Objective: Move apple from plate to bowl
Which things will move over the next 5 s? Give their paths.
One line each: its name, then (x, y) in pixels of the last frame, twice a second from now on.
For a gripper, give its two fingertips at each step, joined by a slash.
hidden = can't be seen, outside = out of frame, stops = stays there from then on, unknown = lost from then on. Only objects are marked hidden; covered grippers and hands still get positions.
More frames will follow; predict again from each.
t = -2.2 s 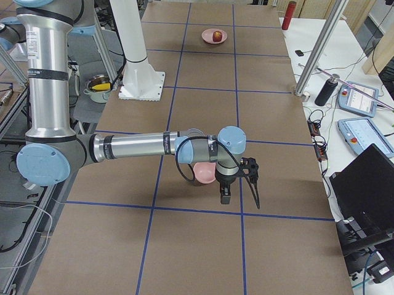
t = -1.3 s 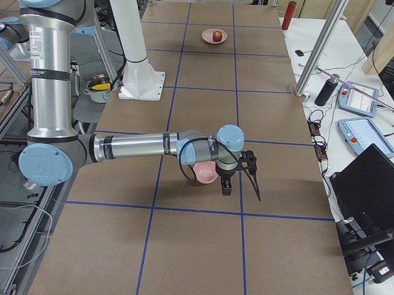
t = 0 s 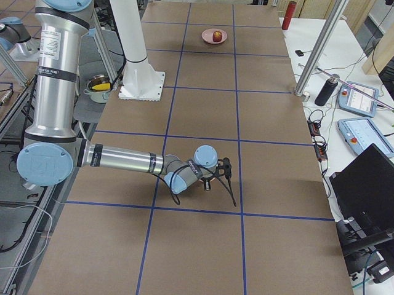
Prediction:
pink bowl: (206, 172) hidden (231, 95) (227, 92) (218, 85) (214, 82) stops
robot's left gripper: outside outside outside/(219, 0) outside/(218, 0) outside/(218, 0) outside/(218, 0) outside/(218, 0) outside outside outside/(222, 3) (224, 12)/(222, 16)
robot's right gripper: (206, 178)/(207, 183) (218, 156)/(218, 156) (229, 116)/(229, 116) (218, 88)/(218, 89) (210, 86)/(210, 87) (209, 89)/(209, 89) (211, 88)/(210, 91) (225, 76)/(221, 87) (243, 91)/(242, 104) (247, 122)/(250, 137) (232, 165)/(239, 183)

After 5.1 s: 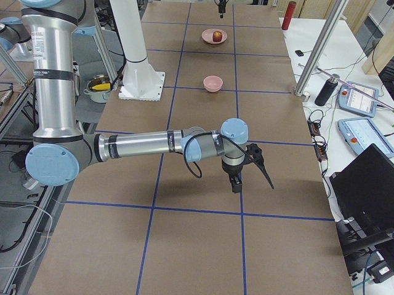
red apple: (217, 36) (217, 36) (217, 36) (218, 36) (221, 34) (222, 35) (219, 50) (216, 64) (214, 77) (213, 82) (213, 82)
robot's left gripper: (224, 15)/(222, 20) (220, 30)/(217, 35) (217, 35)/(215, 42) (217, 37)/(215, 43) (218, 37)/(216, 42) (224, 33)/(222, 39) (222, 46)/(222, 52) (216, 67)/(218, 74) (211, 75)/(213, 83) (212, 81)/(212, 88) (212, 80)/(213, 88)
robot's right gripper: (228, 172)/(235, 191) (221, 181)/(227, 201) (219, 183)/(225, 203) stops

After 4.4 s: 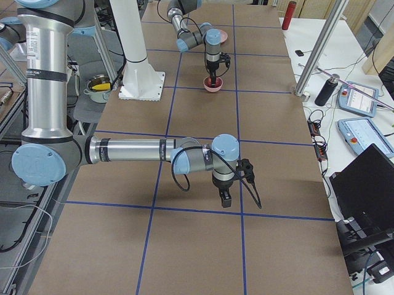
robot's left gripper: (212, 80)/(212, 88) (212, 80)/(213, 89) (214, 73)/(215, 81) (221, 48)/(220, 56) (233, 18)/(230, 25) outside/(226, 5) outside/(219, 4) outside/(218, 2) stops
robot's right gripper: (219, 184)/(224, 204) (219, 184)/(225, 204) (220, 184)/(225, 204) (220, 184)/(225, 204) (219, 187)/(223, 207) (218, 193)/(222, 214) stops

